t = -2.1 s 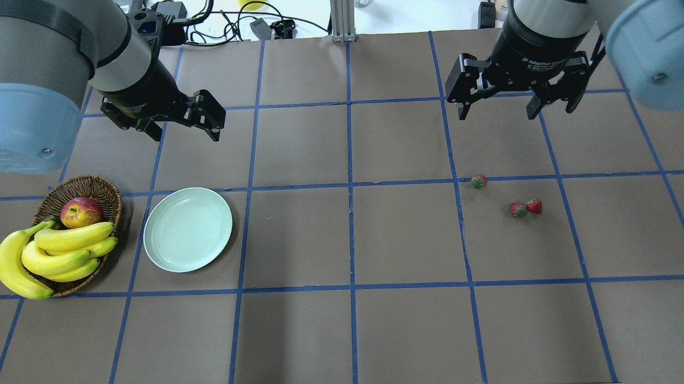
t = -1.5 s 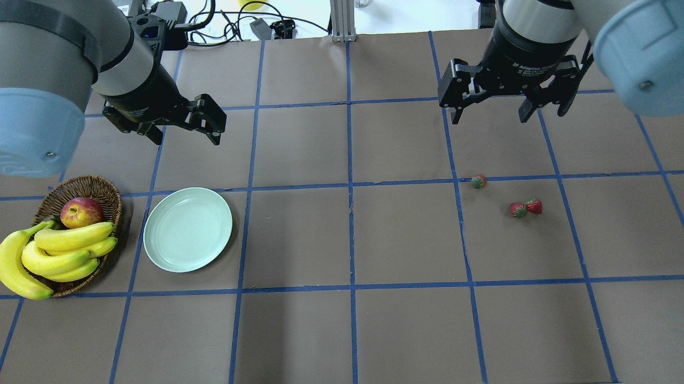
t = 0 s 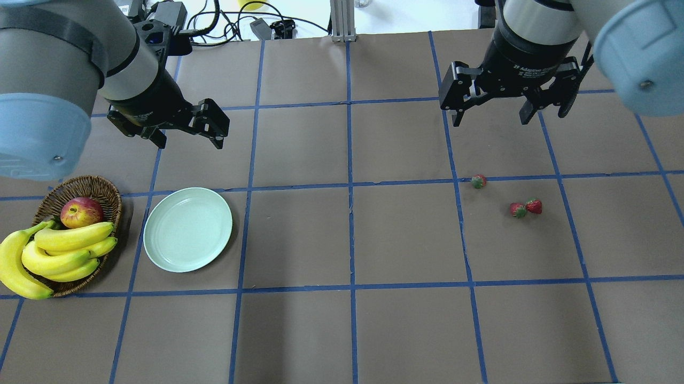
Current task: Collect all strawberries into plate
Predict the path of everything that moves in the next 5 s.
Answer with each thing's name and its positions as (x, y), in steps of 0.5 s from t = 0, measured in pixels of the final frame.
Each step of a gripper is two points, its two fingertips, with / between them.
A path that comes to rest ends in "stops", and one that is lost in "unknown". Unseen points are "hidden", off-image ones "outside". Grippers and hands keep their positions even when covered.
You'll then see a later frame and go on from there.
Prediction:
strawberry: (479, 181) (479, 181) (479, 181) (479, 181) (479, 181) (479, 181) (479, 181) (480, 178) (463, 169) (400, 177) (348, 192)
robot's right gripper: (457, 121)/(519, 120) (457, 124)/(518, 121) (478, 138)/(532, 136) (475, 165)/(519, 165) (464, 172)/(503, 172) (462, 185)/(496, 185) (467, 185)/(490, 185) (471, 185)/(484, 185) (455, 175)/(468, 175) (392, 183)/(406, 183) (343, 197)/(356, 197)

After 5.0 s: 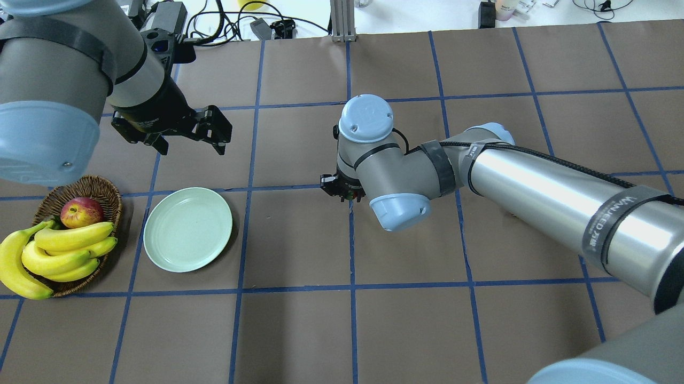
robot's right gripper: (343, 197)/(357, 197) (332, 205)/(346, 205) (338, 188)/(374, 189) (417, 176)/(457, 176) (488, 191)/(529, 188) (497, 205)/(537, 208) (500, 194)/(541, 201) (505, 210)/(547, 221) (514, 195)/(551, 215) (510, 197)/(543, 219) (508, 202)/(537, 222)

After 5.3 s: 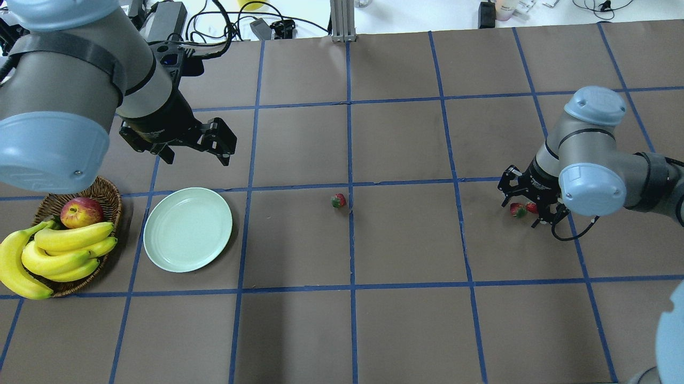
strawberry: (517, 210) (510, 204) (503, 198) (466, 198) (399, 205) (333, 212) (313, 214) (311, 214) stops
robot's right gripper: (506, 204)/(533, 224) (508, 207)/(526, 220) (507, 203)/(519, 212) (456, 183)/(469, 190) (383, 194)/(394, 202) (321, 208)/(330, 218) (304, 210)/(312, 221) (300, 208)/(316, 228) (303, 187)/(327, 216) (365, 156)/(396, 183) (433, 164)/(471, 180)

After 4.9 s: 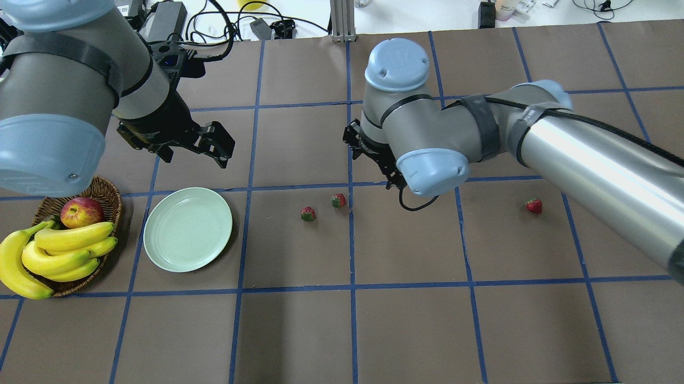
strawberry: (533, 206) (533, 206) (533, 206) (533, 206) (533, 206) (524, 203) (486, 194) (399, 200) (326, 209) (279, 215) (275, 222)
robot's right gripper: (413, 159)/(450, 178) (483, 170)/(523, 182) (504, 185)/(544, 193) (511, 196)/(550, 206) (519, 201)/(541, 206) (522, 199)/(536, 203) (479, 187)/(493, 193) (390, 195)/(401, 204) (318, 202)/(327, 212) (276, 207)/(283, 218) (273, 214)/(279, 225)

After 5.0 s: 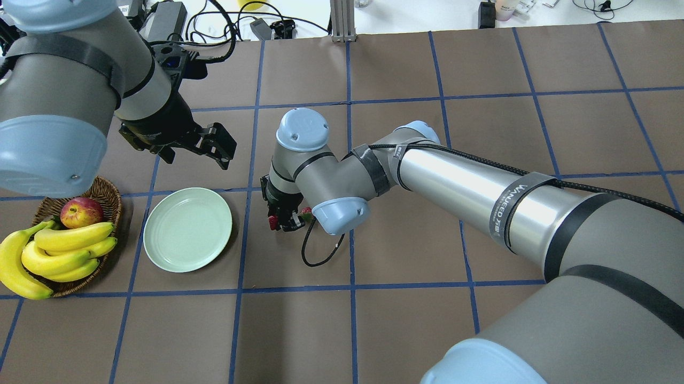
robot's left gripper: (175, 160)/(225, 164) (175, 162)/(225, 166) (177, 166)/(227, 170) (181, 168)/(230, 172) (189, 187)/(236, 178) (214, 217)/(253, 195) (244, 229)/(280, 209) (250, 232)/(286, 217) (255, 237)/(287, 225) (264, 231)/(283, 224) (264, 217)/(277, 213)
robot's right gripper: (273, 214)/(279, 225) (272, 211)/(285, 233) (270, 199)/(291, 231) (327, 180)/(361, 208) (417, 142)/(465, 158) (444, 113)/(505, 118) (450, 105)/(514, 107) (457, 80)/(521, 78) (458, 88)/(521, 83) (457, 94)/(520, 89) (458, 95)/(521, 90)

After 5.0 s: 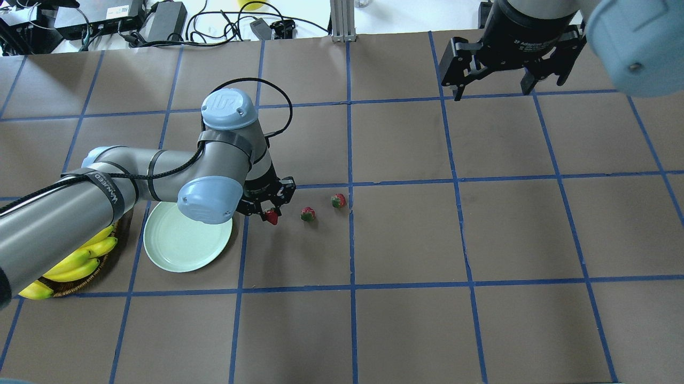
strawberry: (308, 214) (308, 214) (308, 214) (308, 214) (308, 214) (308, 214) (308, 214) (307, 215) (306, 216) (268, 198) (187, 194)
strawberry: (270, 217) (227, 210) (203, 218) (188, 225) stops
robot's left gripper: (264, 217)/(277, 213) (215, 211)/(229, 206) (180, 219)/(194, 216) (168, 225)/(198, 218) (198, 216)/(238, 203) (249, 213)/(284, 194) (276, 220)/(308, 197) (290, 226)/(314, 208) (299, 220)/(310, 212) (255, 195)/(267, 188) (182, 199)/(197, 194)

